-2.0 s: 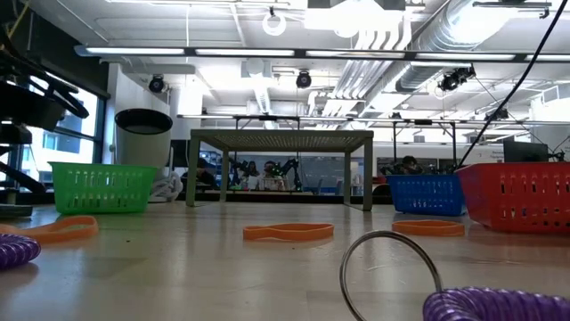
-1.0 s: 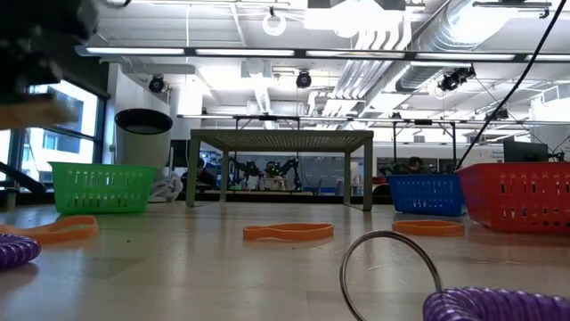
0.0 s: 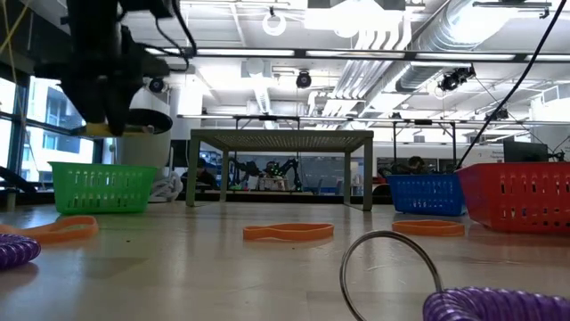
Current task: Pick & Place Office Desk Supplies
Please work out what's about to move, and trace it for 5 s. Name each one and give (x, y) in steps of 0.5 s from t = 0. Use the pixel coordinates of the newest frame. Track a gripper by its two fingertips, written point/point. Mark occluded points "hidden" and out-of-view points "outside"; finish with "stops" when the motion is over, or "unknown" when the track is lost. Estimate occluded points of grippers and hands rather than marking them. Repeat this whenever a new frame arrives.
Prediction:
robot's left gripper: (100, 131)/(116, 131) (98, 149)/(115, 150) (102, 149)/(124, 149) (114, 131)/(141, 128) (13, 94)/(26, 73) outside outside outside outside outside outside

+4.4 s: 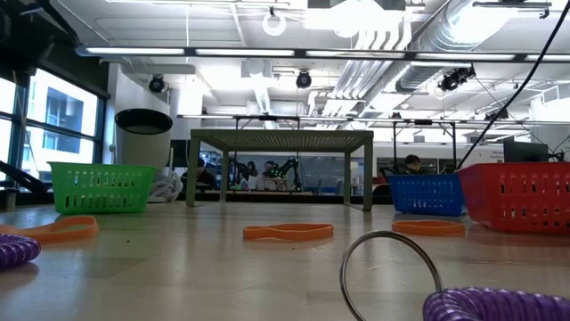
blue coil wristband: hidden hidden hidden hidden hidden (193, 62) (223, 53) (273, 39) (273, 46) (275, 48) (275, 43)
robot's left gripper: outside outside outside outside outside (75, 129)/(76, 129) (260, 41)/(261, 41) (257, 36)/(257, 35) (259, 39)/(260, 39) stops
robot's right gripper: outside outside outside outside outside outside outside (309, 29)/(311, 45) (295, 30)/(298, 56) (277, 45)/(279, 69) (278, 51)/(278, 54)

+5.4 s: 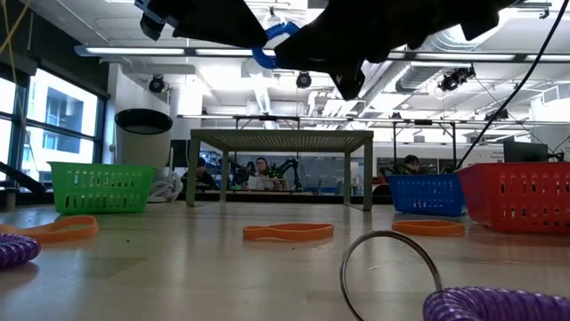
blue coil wristband: (277, 45) (301, 86) (381, 79) (426, 122) hidden hidden hidden hidden hidden hidden hidden
robot's left gripper: (259, 40)/(265, 38) (256, 48)/(277, 34) (254, 45)/(273, 28) (256, 48)/(274, 29) (255, 50)/(275, 27) (256, 52)/(275, 28) (259, 62)/(272, 39) (267, 167)/(282, 176) (275, 192)/(283, 204) (276, 197)/(284, 210) (271, 226)/(278, 247)
robot's right gripper: (280, 57)/(280, 58) (305, 102)/(305, 103) (386, 91)/(386, 92) (436, 121)/(437, 121) (433, 169)/(436, 169) (416, 156)/(427, 158) (396, 71)/(400, 84) outside outside outside outside

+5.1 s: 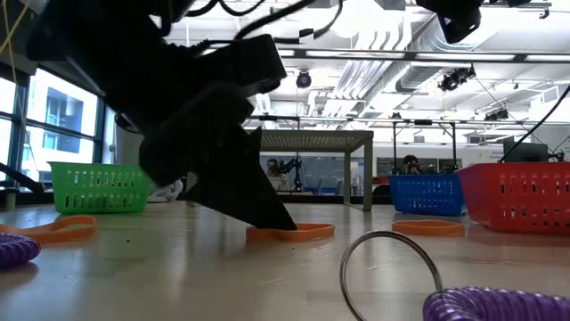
orange rubber band: (290, 233) (289, 233) (289, 224) (320, 167) (372, 81) (387, 51) (402, 28) (400, 32) (399, 36) hidden hidden
robot's left gripper: (265, 234)/(273, 252) (249, 264)/(250, 266) (259, 235)/(259, 236) (310, 155)/(310, 155) (373, 50)/(373, 50) (371, 51)/(371, 51) (394, 14)/(394, 14) (393, 19)/(393, 19) (394, 17)/(394, 17) (389, 26)/(404, 15) (385, 26)/(413, 3)
robot's right gripper: outside outside/(417, 3) outside/(418, 5) outside/(432, 6) (435, 20)/(398, 56) (428, 5)/(391, 46) (423, 7)/(388, 47) (418, 15)/(392, 44) (408, 38)/(407, 39) (411, 42)/(411, 42) (440, 40)/(440, 40)

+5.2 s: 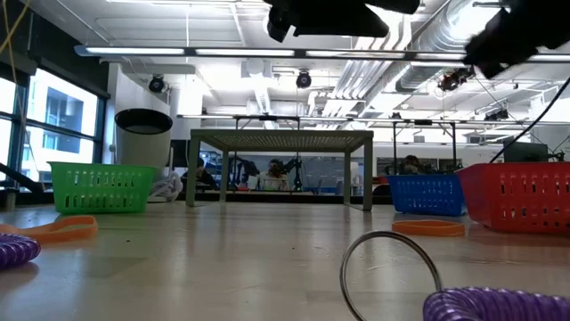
robot's left gripper: (384, 28)/(411, 6) (376, 43)/(400, 26) (372, 43)/(395, 26) (369, 45)/(393, 25) (351, 69)/(376, 49) (316, 22)/outside (214, 37)/outside (75, 88)/(22, 51) outside outside outside
robot's right gripper: (466, 63)/(466, 63) (528, 125)/(528, 125) (554, 164)/(551, 166) (530, 155)/(514, 167) (545, 138)/(525, 155) outside outside/(477, 2) outside/(446, 17) (447, 2)/(425, 28) outside/(456, 24) (498, 20)/(463, 49)

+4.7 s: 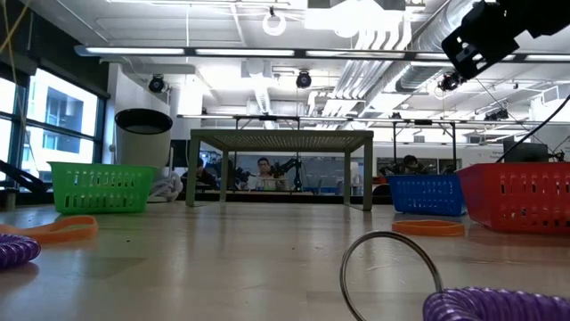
yellow utility knife: hidden hidden hidden hidden hidden hidden (12, 208) (64, 102) (104, 77) (98, 107) hidden
robot's left gripper: outside outside outside outside outside outside outside (49, 96)/(85, 89) (96, 74)/(120, 74) (94, 103)/(114, 107) (85, 147)/(105, 151)
robot's right gripper: (496, 5)/(460, 37) (499, 20)/(464, 49) (527, 18)/(484, 50) (565, 13)/(510, 47) (564, 13)/(509, 47) (562, 14)/(508, 48) (562, 14)/(508, 48) (542, 22)/(495, 52) (531, 23)/(488, 51) (519, 29)/(481, 56) (502, 58)/(467, 79)

